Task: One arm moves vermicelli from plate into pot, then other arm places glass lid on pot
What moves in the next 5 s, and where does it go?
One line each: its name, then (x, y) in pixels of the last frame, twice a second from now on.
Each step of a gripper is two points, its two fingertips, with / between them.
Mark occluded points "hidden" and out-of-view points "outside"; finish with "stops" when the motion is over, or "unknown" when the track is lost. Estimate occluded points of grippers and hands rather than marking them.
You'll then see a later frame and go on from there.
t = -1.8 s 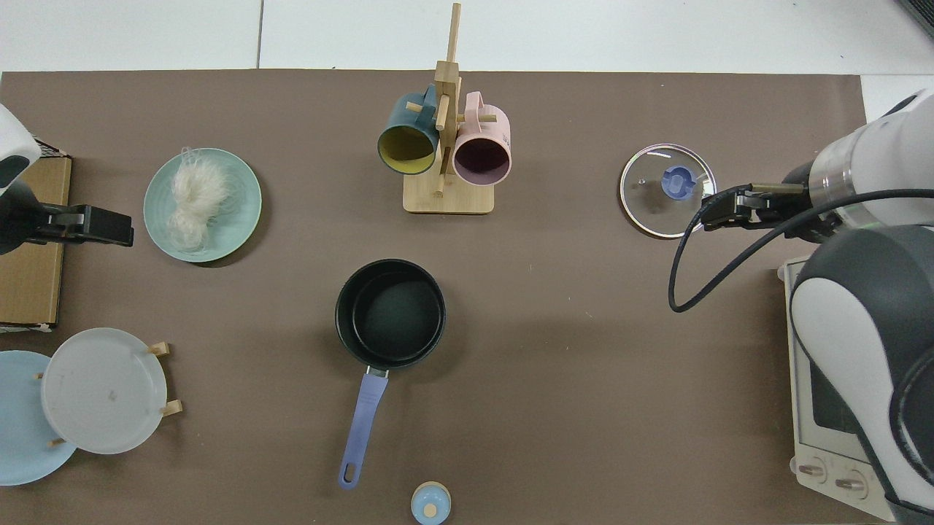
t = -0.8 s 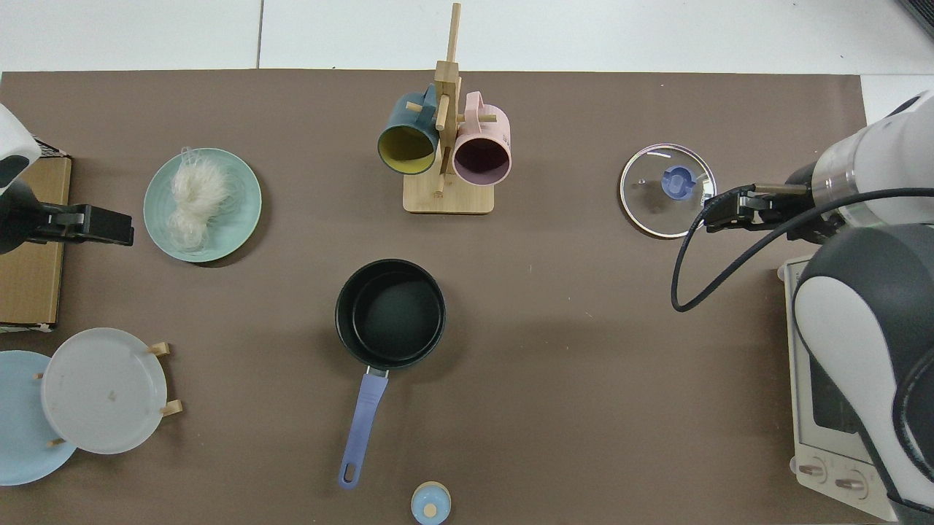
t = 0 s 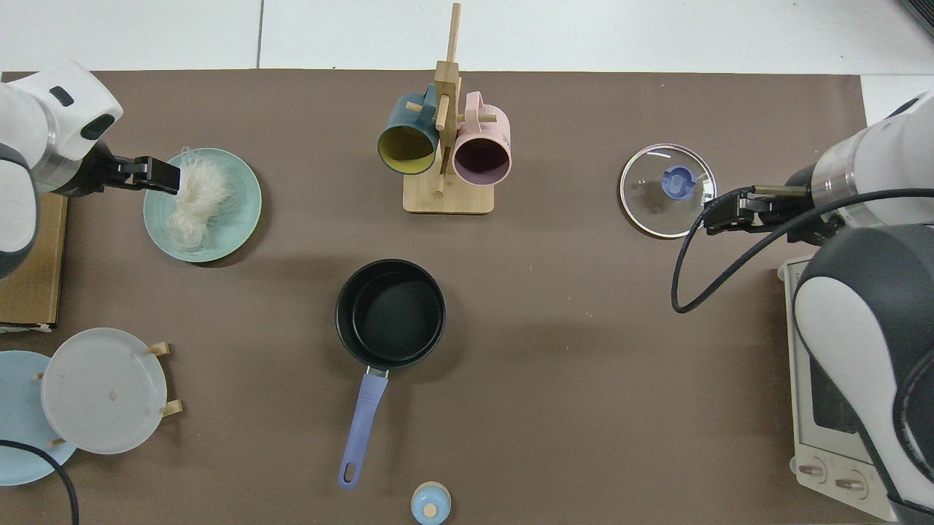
white vermicelli bundle: (196, 200) (196, 200) (196, 202) (194, 204) (169, 197) (194, 222) (326, 280) (381, 313) (387, 320) (389, 316) (391, 311)
robot's left gripper: (176, 185)/(108, 183) (205, 176)/(148, 174) (224, 193)/(170, 191) (223, 195)/(194, 195) (196, 187)/(169, 187) (262, 222)/(234, 226) (383, 263)/(356, 271) (404, 297)/(379, 304) (414, 287)/(365, 300) (302, 229)/(241, 238) (168, 215)/(102, 214)
robot's right gripper: (790, 234)/(715, 227) (790, 235)/(715, 227) (788, 235)/(713, 228) (787, 235)/(711, 228) (787, 235)/(712, 229) (792, 229)/(717, 222) (743, 165)/(678, 159) (711, 148)/(656, 144) (696, 159)/(645, 155) (703, 179)/(651, 176) (702, 188)/(653, 187)

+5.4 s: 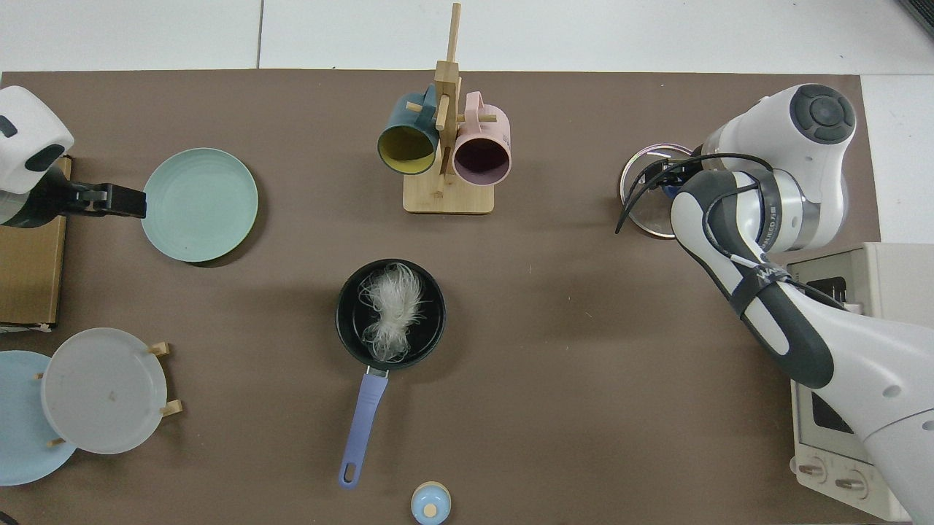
glass lid with blue knob: (667, 191) (669, 187) (643, 206) (541, 258) (439, 305) hidden hidden hidden hidden hidden hidden
robot's left gripper: (120, 211)/(43, 210) (95, 231)/(11, 234) stops
robot's right gripper: (698, 184)/(661, 183) (697, 182)/(662, 181) (685, 191)/(645, 192) (545, 266)/(500, 263) (454, 314)/(409, 312) (420, 315)/(379, 314) (409, 321)/(368, 322) (410, 318)/(369, 319) (408, 311)/(367, 312) (408, 311)/(367, 312) (439, 294)/(378, 291)

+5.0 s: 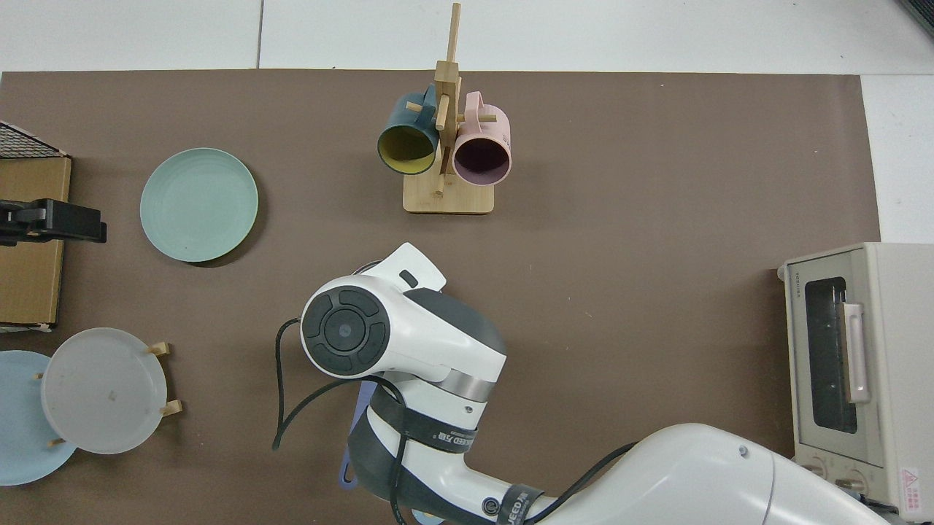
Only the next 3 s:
robot's right gripper: (435, 296)/(374, 294) (531, 284)/(457, 276) (713, 239)/(632, 224) (806, 227)/(725, 211) (798, 275)/(719, 262) (796, 278)/(719, 267) (832, 260)/(754, 250)

